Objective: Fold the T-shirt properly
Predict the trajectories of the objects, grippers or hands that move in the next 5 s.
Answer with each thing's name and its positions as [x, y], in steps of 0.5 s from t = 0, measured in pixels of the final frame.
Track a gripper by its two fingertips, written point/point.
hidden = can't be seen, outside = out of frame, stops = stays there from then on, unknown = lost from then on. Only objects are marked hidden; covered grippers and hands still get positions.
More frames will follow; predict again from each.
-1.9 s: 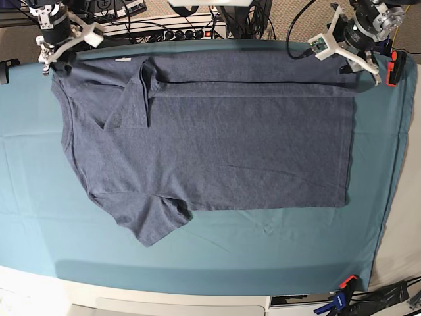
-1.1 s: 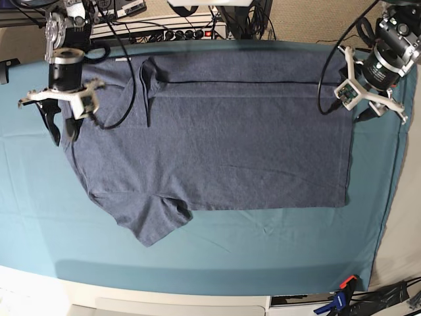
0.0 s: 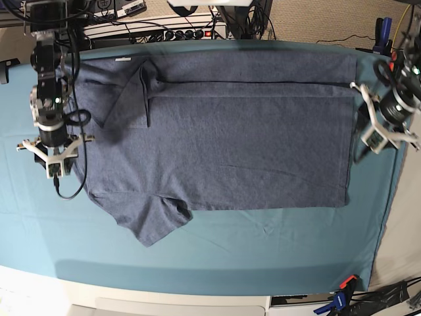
robot's left gripper: [373, 152]/[359, 140] [386, 196]/[372, 188] [367, 209]/[354, 206] [354, 216]/[343, 220] [360, 207]/[350, 212] [358, 202]/[348, 207] [344, 197]/[334, 202] [335, 199]/[325, 203] [342, 197]/[334, 200] [339, 197]/[338, 197] [333, 198]/[333, 198]
robot's right gripper: [68, 167]/[55, 168] [66, 198]/[55, 197] [68, 233]/[58, 230] [73, 230]/[63, 228] [71, 226]/[61, 224] [78, 221]/[67, 221] [78, 222]/[67, 222] [78, 222]/[67, 222] [78, 222]/[67, 222] [72, 221]/[61, 220] [70, 204]/[56, 201]

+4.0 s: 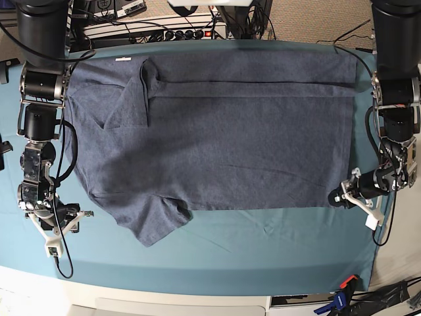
robot's left gripper: [342, 197]/[334, 200] [339, 197]/[338, 197] [333, 198]/[333, 198] [330, 199]/[329, 199] stops
robot's right gripper: [78, 222]/[67, 222] [72, 221]/[61, 220] [70, 204]/[56, 201] [96, 207]/[84, 203] [100, 205]/[86, 202] [100, 200]/[86, 197] [98, 193]/[84, 190] [117, 198]/[104, 195] [112, 196]/[108, 196] stops

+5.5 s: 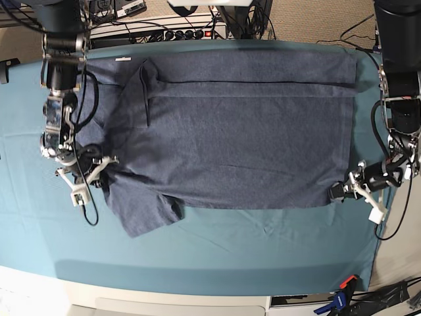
blue-grey T-shirt: [205, 132] [203, 128] [203, 126] [203, 125] [203, 122] [202, 114] [202, 110] [202, 108] stops
robot's left gripper: [335, 197]/[335, 197] [332, 188]/[331, 188] [352, 193]/[351, 193] [352, 194]/[351, 194] [352, 188]/[351, 188] [351, 159]/[351, 160] [350, 159]/[350, 159] [350, 154]/[350, 154] [351, 152]/[350, 152] [348, 143]/[347, 143] [344, 137]/[344, 137]
robot's right gripper: [105, 179]/[104, 180] [88, 170]/[87, 171] [86, 173]/[85, 174] [86, 175]/[85, 175] [85, 179]/[84, 180] [78, 161]/[77, 162] [61, 149]/[60, 149] [62, 141]/[61, 141] [62, 138]/[62, 138] [64, 137]/[64, 137] [64, 134]/[64, 134]

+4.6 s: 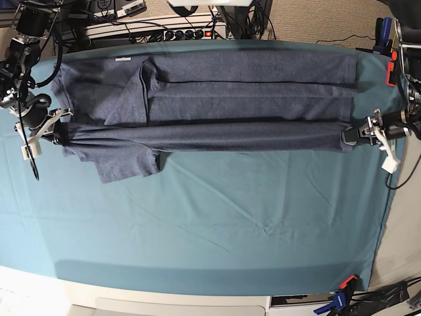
robot's left gripper: [346, 140]/[346, 140] [344, 137]/[344, 137] [344, 137]/[344, 137] [344, 137]/[344, 137] [347, 138]/[342, 138] [364, 135]/[358, 136] [407, 161]/[401, 162] [411, 162]/[405, 163] stops
robot's right gripper: [64, 136]/[64, 136] [65, 134]/[64, 134] [65, 128]/[64, 128] [70, 122]/[58, 124] [70, 122]/[58, 124] [70, 123]/[58, 125] [65, 131]/[53, 133] [59, 148]/[47, 149] [90, 174]/[79, 170] [100, 168]/[90, 162] [113, 170]/[103, 166]

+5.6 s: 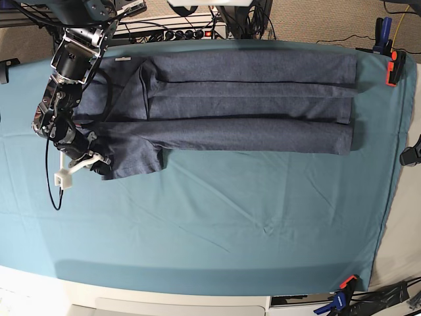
robot's right gripper: [112, 166]/[110, 165] [114, 164]/[113, 164] [111, 160]/[111, 160] [113, 135]/[113, 135] [119, 110]/[119, 111] [124, 89]/[123, 90] [125, 79]/[124, 80] [125, 77]/[124, 77] [125, 77]/[124, 77] [125, 76]/[124, 77] [127, 68]/[126, 69]

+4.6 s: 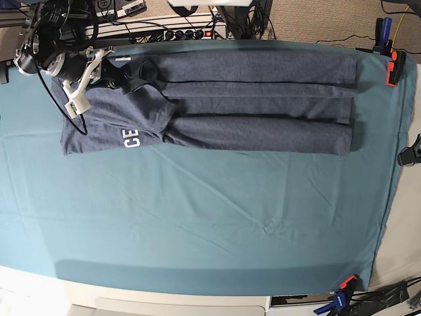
robot's left gripper: [409, 164]/[403, 165] [415, 172]/[409, 173] outside outside outside [414, 167]/[408, 169] [375, 154]/[369, 154] [355, 170]/[349, 170] [337, 165]/[330, 166] [331, 165]/[330, 165] [350, 165]/[350, 165]
robot's right gripper: [125, 76]/[124, 77] [127, 67]/[126, 67] [115, 69]/[115, 69] [115, 54]/[114, 55] [101, 51]/[100, 52] stops

